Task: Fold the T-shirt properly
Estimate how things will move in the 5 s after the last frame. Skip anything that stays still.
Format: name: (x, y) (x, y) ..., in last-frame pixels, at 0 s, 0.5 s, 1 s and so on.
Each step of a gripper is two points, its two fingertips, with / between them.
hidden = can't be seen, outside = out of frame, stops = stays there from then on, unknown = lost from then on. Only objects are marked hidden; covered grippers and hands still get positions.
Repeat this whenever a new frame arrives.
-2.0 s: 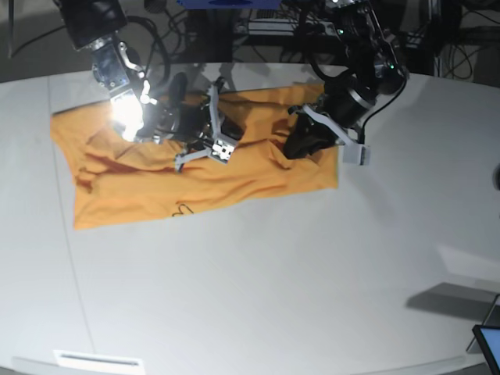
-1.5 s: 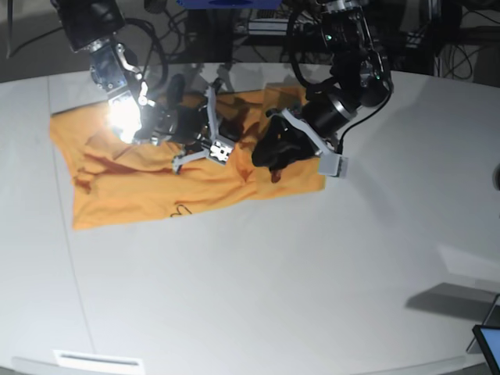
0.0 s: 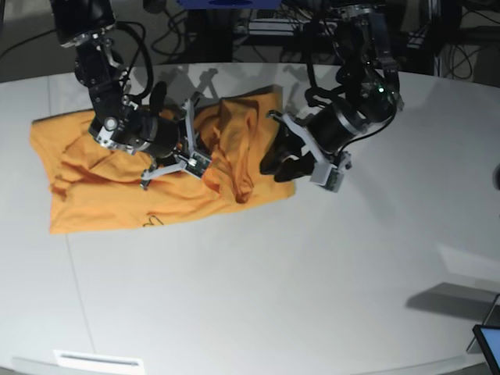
orange T-shirt: (166, 162) (168, 162) (186, 161) (211, 159) (211, 159) (211, 159) (211, 159) (211, 159) (212, 159) (215, 159) (208, 163)
robot's left gripper: (270, 172)/(258, 165) (250, 168)/(249, 168) (301, 155)/(300, 155) (371, 156)/(370, 155) (354, 160)/(354, 160) (336, 154)/(336, 153) (335, 151)/(334, 151) (334, 151)/(334, 150) (334, 150)/(334, 150) (335, 151)/(335, 151) (322, 155)/(322, 155)
robot's right gripper: (204, 156)/(202, 158) (191, 169)/(190, 171) (136, 204)/(125, 213) (115, 181)/(96, 199) (100, 178)/(81, 194) (91, 181)/(72, 192) (66, 189)/(41, 199) (90, 183)/(66, 191) (123, 188)/(101, 194) (132, 182)/(123, 186) (121, 194)/(118, 197)

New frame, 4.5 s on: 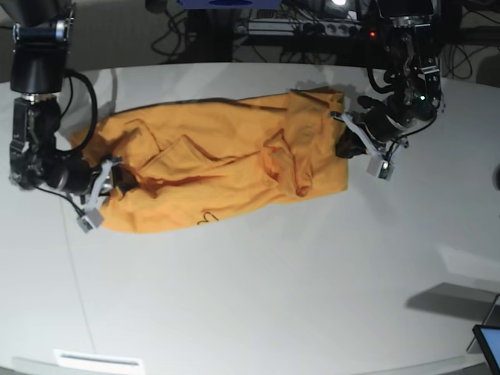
orange T-shirt: (215, 159) (208, 163) (205, 171) (206, 181) (210, 181) (217, 179) (219, 178) (218, 176) stops
robot's left gripper: (335, 151)/(335, 151) (322, 155)/(322, 155) (285, 156)/(284, 156) (249, 165)/(249, 165) (244, 172)/(244, 172) (255, 167)/(255, 167) (263, 162)/(263, 162) (262, 157)/(262, 157) (263, 153)/(263, 153) (273, 147)/(273, 147) (240, 148)/(240, 147)
robot's right gripper: (132, 182)/(123, 186) (121, 194)/(118, 197) (154, 206)/(150, 209) (181, 225)/(177, 228) (221, 203)/(218, 206) (251, 183)/(248, 186) (270, 160)/(249, 182) (210, 217)/(205, 221) (268, 166)/(266, 168) (228, 203)/(226, 205) (217, 238)/(216, 240)

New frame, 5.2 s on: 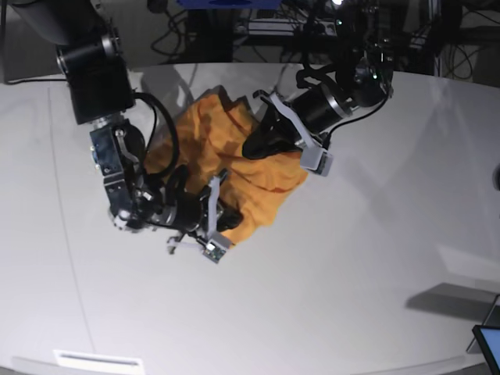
orange T-shirt: (220, 172) (221, 170) (230, 190) (225, 197) (221, 202) (221, 202) (217, 201) (190, 206) (158, 203) (158, 205) (150, 213)
robot's left gripper: (243, 150)/(243, 149) (230, 173)/(230, 173) (254, 207)/(254, 206) (248, 247)/(248, 247) (297, 188)/(296, 188) (287, 163)/(286, 163) (277, 192)/(277, 192) (246, 225)/(245, 225) (203, 225)/(203, 224) (261, 225)/(261, 225) (266, 199)/(266, 199)
robot's right gripper: (234, 223)/(233, 225) (228, 218)/(226, 220) (168, 206)/(167, 208) (149, 222)/(147, 225) (159, 243)/(158, 244) (169, 263)/(168, 264) (161, 230)/(160, 231) (141, 213)/(139, 215) (101, 224)/(99, 225) (148, 203)/(146, 205) (195, 187)/(194, 189)

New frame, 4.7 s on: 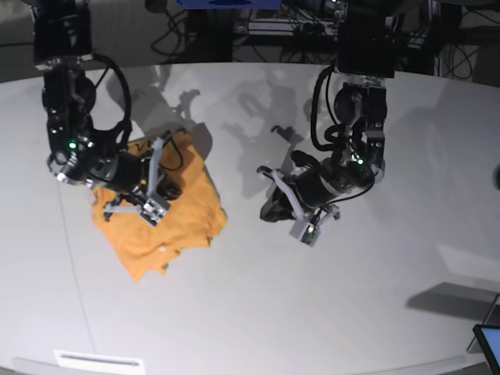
orange T-shirt: (158, 205) (146, 217) (133, 226) (120, 233) (115, 235) stops
robot's left gripper: (265, 213)/(264, 213) (267, 193)/(267, 193) (266, 190)/(266, 190) (266, 185)/(266, 185) (301, 166)/(300, 166) (329, 114)/(328, 113) (335, 70)/(335, 70) (341, 31)/(341, 30) (342, 9)/(342, 9) (304, 10)/(304, 10) (286, 13)/(286, 13)
robot's right gripper: (177, 193)/(176, 195) (193, 203)/(191, 204) (162, 234)/(160, 235) (158, 253)/(157, 254) (113, 243)/(111, 245) (57, 160)/(54, 161) (36, 87)/(34, 88) (50, 24)/(48, 24) outside outside (152, 2)/(150, 2)

